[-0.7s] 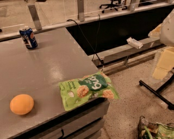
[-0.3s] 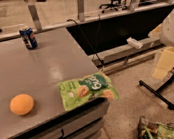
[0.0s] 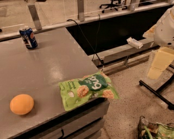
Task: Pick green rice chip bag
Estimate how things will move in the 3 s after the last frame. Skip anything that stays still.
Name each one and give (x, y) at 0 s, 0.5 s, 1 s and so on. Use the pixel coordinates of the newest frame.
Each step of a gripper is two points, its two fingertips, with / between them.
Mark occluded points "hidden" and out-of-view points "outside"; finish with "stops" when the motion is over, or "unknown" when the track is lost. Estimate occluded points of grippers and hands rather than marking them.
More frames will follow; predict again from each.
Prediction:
green rice chip bag: (86, 90) (86, 90) (86, 90) (85, 92) (82, 99) (82, 94) (85, 80)
robot gripper: (149, 82)/(143, 36) (128, 87)/(121, 46) (111, 93)/(102, 58) (98, 99)/(89, 71) (88, 105)/(81, 85) (87, 95)/(82, 83) (86, 76)/(83, 70)

